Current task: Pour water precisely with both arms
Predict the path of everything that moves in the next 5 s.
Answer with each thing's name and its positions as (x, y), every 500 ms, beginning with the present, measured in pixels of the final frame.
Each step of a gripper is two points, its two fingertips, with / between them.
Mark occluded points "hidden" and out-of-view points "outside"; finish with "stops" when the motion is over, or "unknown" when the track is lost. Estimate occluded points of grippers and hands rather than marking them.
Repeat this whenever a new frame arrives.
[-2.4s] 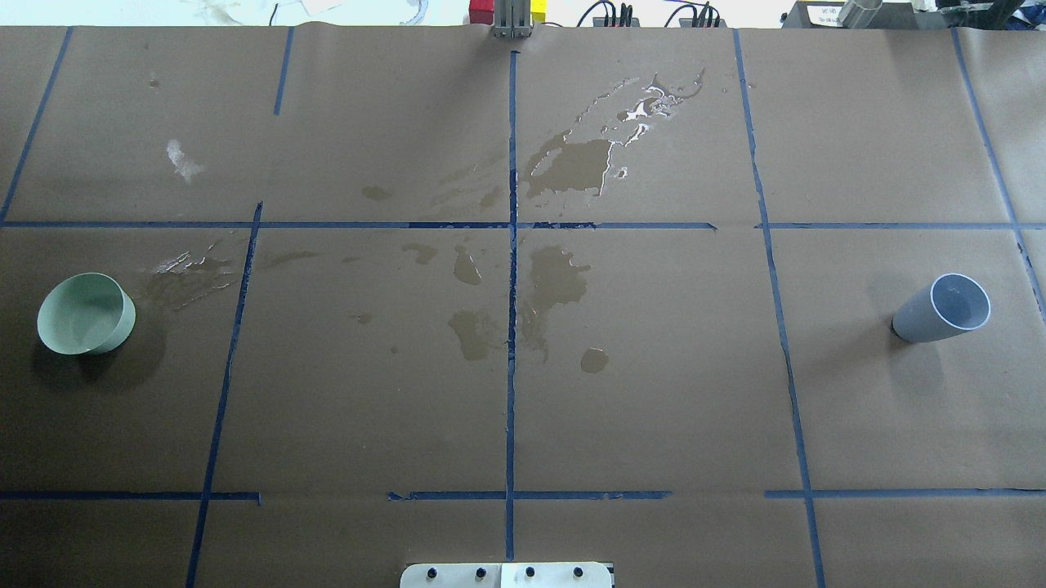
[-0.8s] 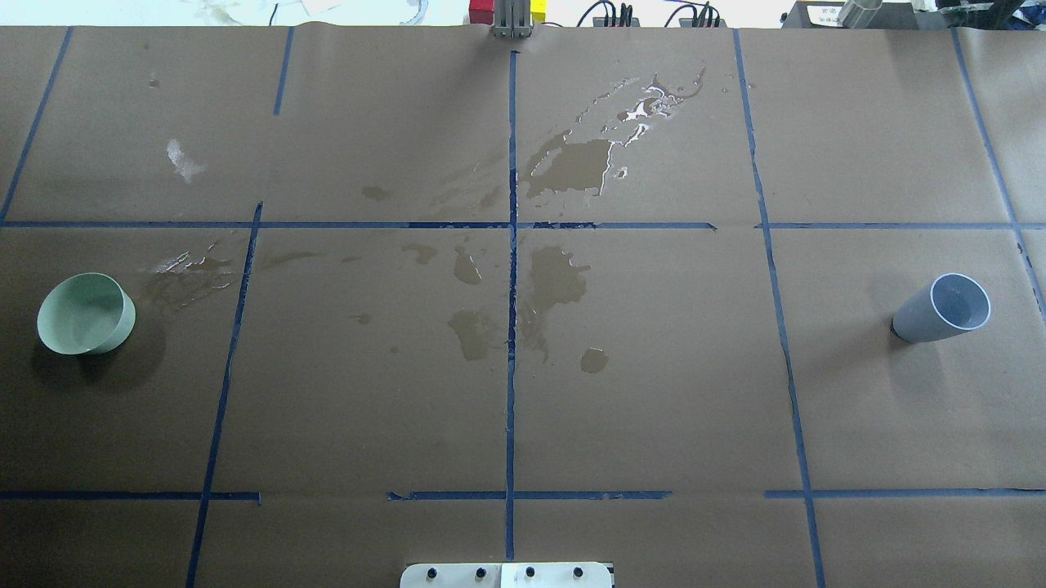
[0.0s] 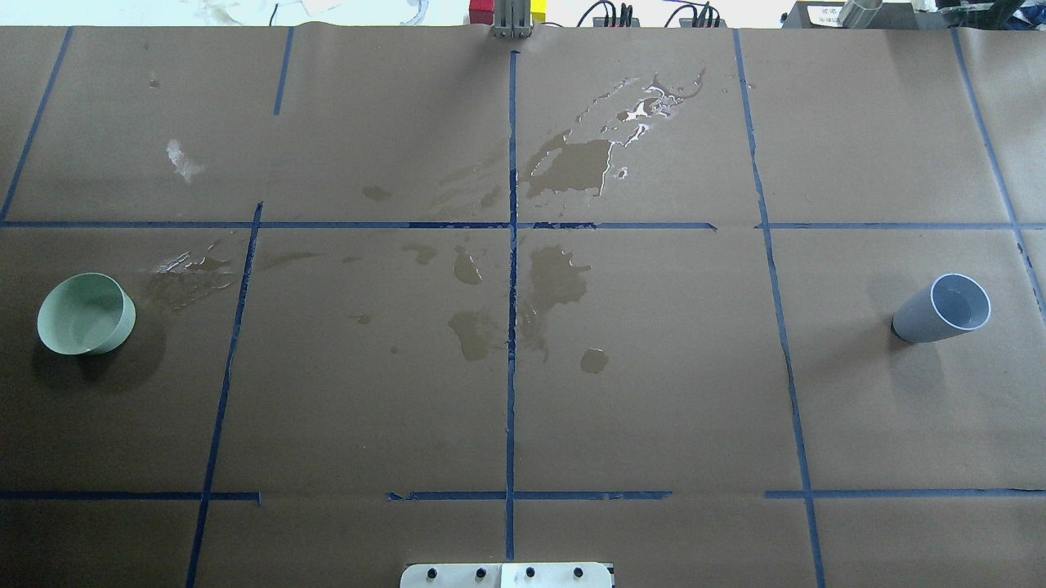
light green bowl: (87, 314) (87, 314) (87, 314) (98, 309) (115, 301) (287, 311) (421, 320) (500, 327) (506, 329) stops
robot's left gripper: outside outside/(5, 312) (4, 325)/(60, 321) (27, 330)/(61, 327) (79, 309)/(80, 309) (239, 302)/(241, 302) (413, 332)/(415, 332) (459, 330)/(461, 330) (466, 331)/(468, 331) (470, 335)/(473, 335) (467, 323)/(510, 319)

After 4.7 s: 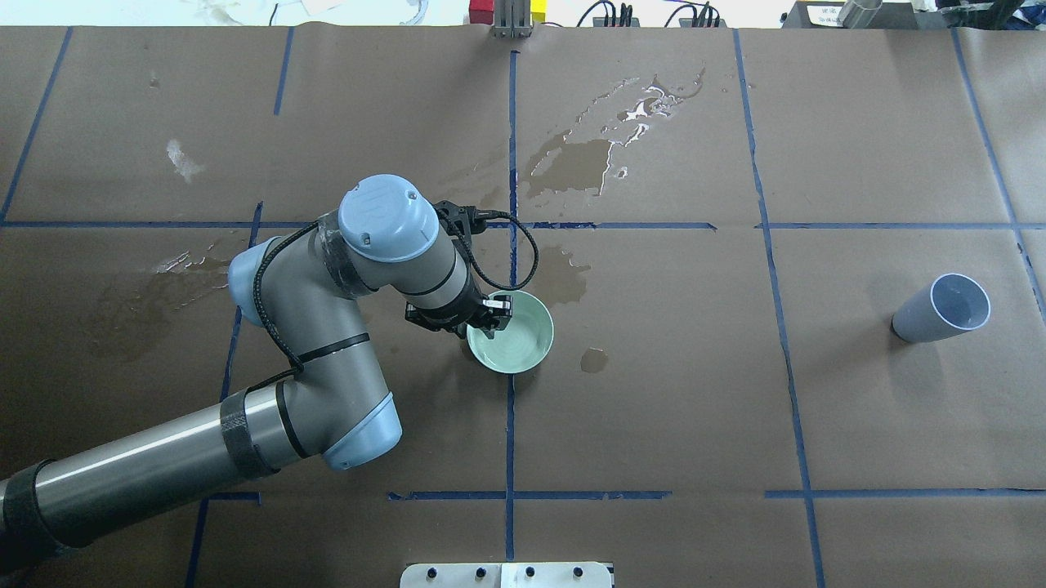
robot's left gripper: (468, 332)/(487, 332) (463, 314)/(522, 306) (442, 316)/(503, 305) (435, 316)/(497, 301) (430, 314)/(492, 298) (431, 310)/(492, 293) (424, 311)/(485, 293) (417, 309)/(478, 291) stops
robot's right gripper: outside outside outside (1006, 357)/outside (991, 348)/outside (975, 327)/(1038, 320) (946, 338)/(1014, 328) (937, 350)/(1004, 342) (932, 351)/(996, 345) (922, 350)/(984, 345) (917, 351)/(978, 346)

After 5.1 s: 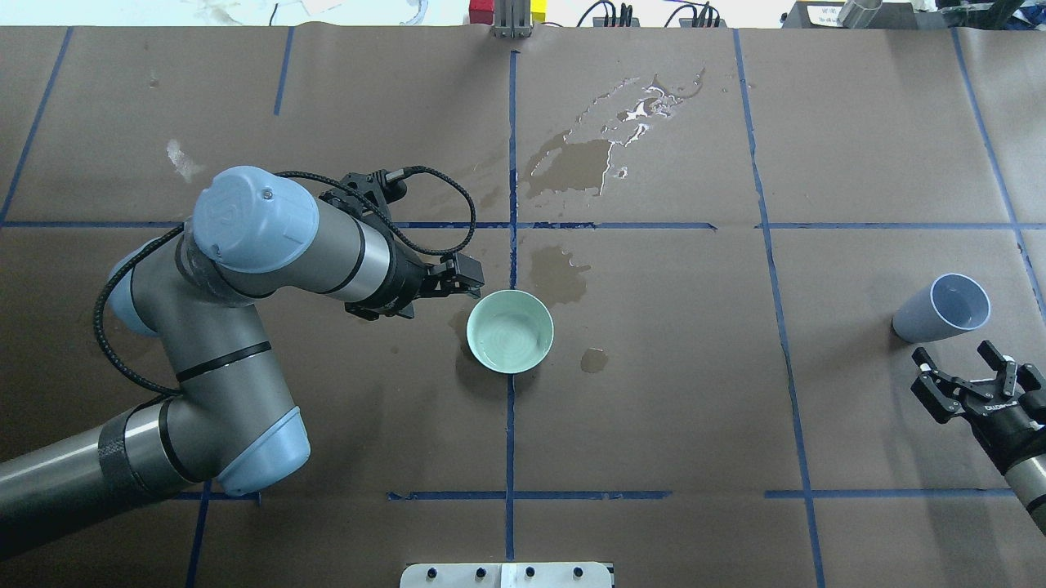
blue cup: (941, 309) (941, 309) (941, 309) (941, 309) (941, 309) (941, 309) (941, 308) (939, 306) (938, 304) (934, 299) (907, 286)
robot's right gripper: (916, 351)/(978, 346) (915, 351)/(976, 346) (915, 341)/(976, 338) (914, 334)/(975, 331) (903, 327)/(964, 324) (903, 322)/(964, 320) (900, 314)/(961, 312) (899, 308)/(960, 306) (890, 303)/(948, 302) (889, 298)/(940, 297) (870, 288)/(923, 282)

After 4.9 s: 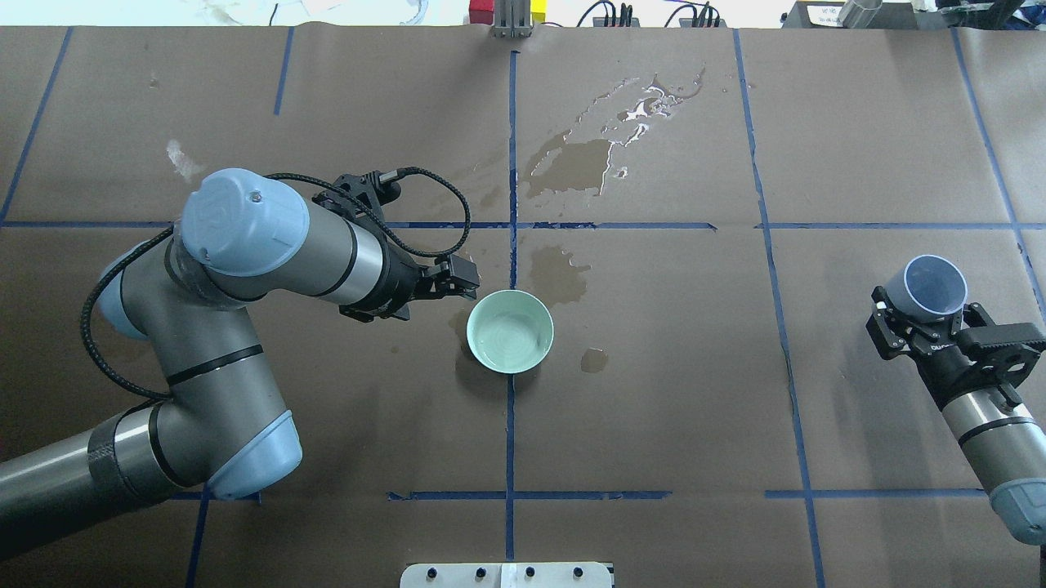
blue cup: (923, 289) (849, 276) (757, 272) (665, 269) (593, 268) (579, 274) (579, 280) (577, 289) stops
robot's left gripper: (410, 311)/(470, 293) (402, 314)/(463, 295) (399, 313)/(459, 295) (396, 310)/(456, 291) (391, 308)/(451, 289) stops
robot's right gripper: (875, 289)/(928, 285) (803, 275)/(856, 267) (696, 262)/(750, 253) (603, 269)/(658, 254) (562, 272)/(616, 254) (550, 280)/(602, 259) (560, 286)/(605, 255) (567, 293)/(603, 257) (568, 299)/(599, 263) stops

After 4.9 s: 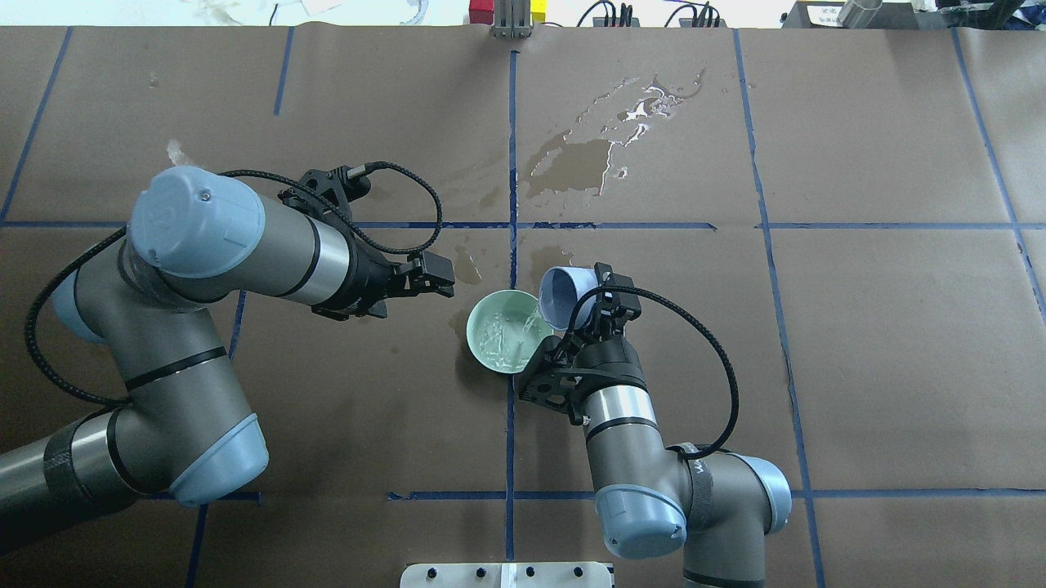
blue cup: (575, 297) (573, 292) (570, 286) (584, 277) (608, 267) (710, 268) (837, 271) (906, 285) (954, 294) stops
robot's left gripper: (387, 308)/(448, 289) (388, 308)/(448, 289) (386, 299)/(446, 280) (369, 305)/(430, 286) (349, 314)/(410, 294) (346, 309)/(407, 290) (350, 307)/(412, 288) (343, 309)/(404, 290) stops
robot's right gripper: (573, 299)/(598, 261) (570, 297)/(597, 259) (555, 291)/(596, 259) (550, 279)/(602, 258) (574, 266)/(632, 258) (665, 263)/(721, 265) (802, 262)/(854, 267) (868, 277)/(916, 282) (915, 290)/(963, 295) (921, 288)/(970, 292) (911, 283)/(960, 287)

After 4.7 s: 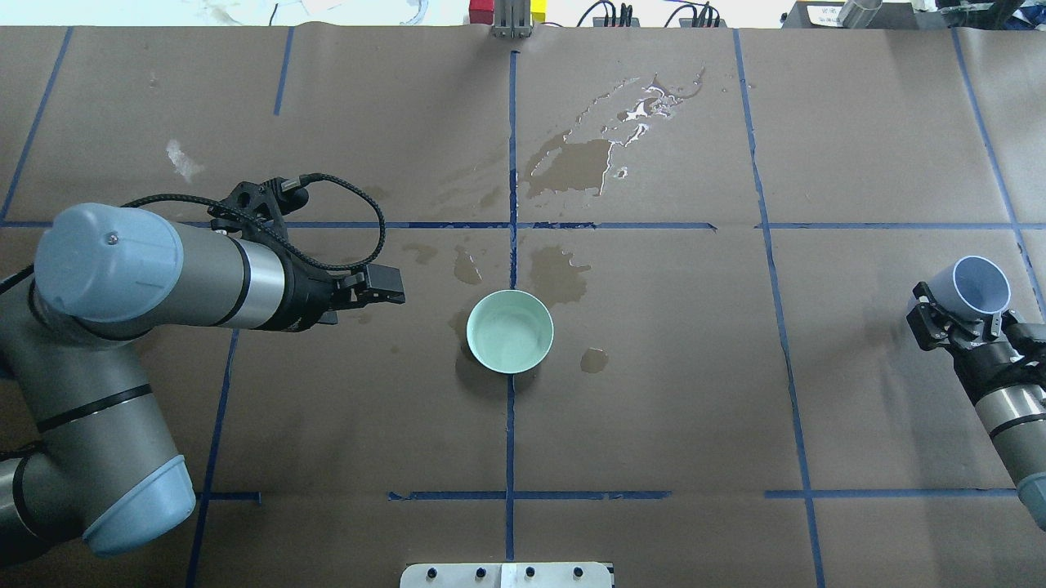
robot's left gripper: (338, 314)/(399, 295) (338, 314)/(400, 294) (338, 313)/(400, 294) (339, 313)/(400, 294) (339, 314)/(400, 295) (336, 316)/(398, 297) (336, 316)/(398, 297) (337, 317)/(399, 297) (350, 321)/(411, 302) (388, 330)/(448, 307) (412, 343)/(473, 321)
robot's right gripper: (919, 286)/(968, 290) (907, 283)/(955, 287) (907, 284)/(957, 287) (902, 284)/(960, 288) (905, 282)/(964, 286) (920, 286)/(979, 289) (930, 286)/(990, 288) (943, 279)/(1005, 281) (964, 258)/(1027, 259) (999, 236)/outside (1041, 213)/outside

